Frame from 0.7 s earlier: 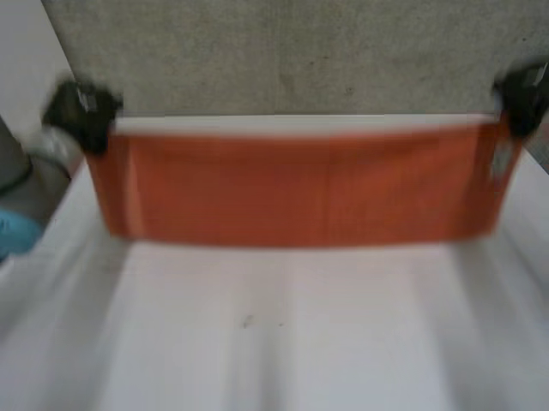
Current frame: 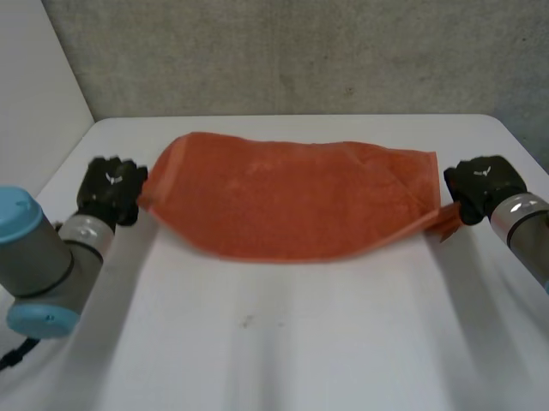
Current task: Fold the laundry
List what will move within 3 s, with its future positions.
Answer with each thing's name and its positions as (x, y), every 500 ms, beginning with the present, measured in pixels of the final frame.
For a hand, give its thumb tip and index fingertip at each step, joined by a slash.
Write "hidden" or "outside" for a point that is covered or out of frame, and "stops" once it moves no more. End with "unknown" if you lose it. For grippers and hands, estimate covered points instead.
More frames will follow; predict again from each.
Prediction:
orange towel: (292, 199) (298, 208) (305, 218) (311, 226) (311, 226) (311, 226) (324, 226)
left hand: (139, 202)/(144, 180) (147, 197)/(159, 161) (155, 191)/(174, 142) (162, 192)/(185, 130) (160, 219)/(177, 142) (160, 232)/(175, 153) (159, 234)/(174, 156)
right hand: (462, 212)/(455, 196) (462, 206)/(453, 175) (462, 200)/(451, 154) (465, 204)/(452, 149) (480, 245)/(463, 203) (479, 257)/(466, 226) (502, 251)/(497, 235)

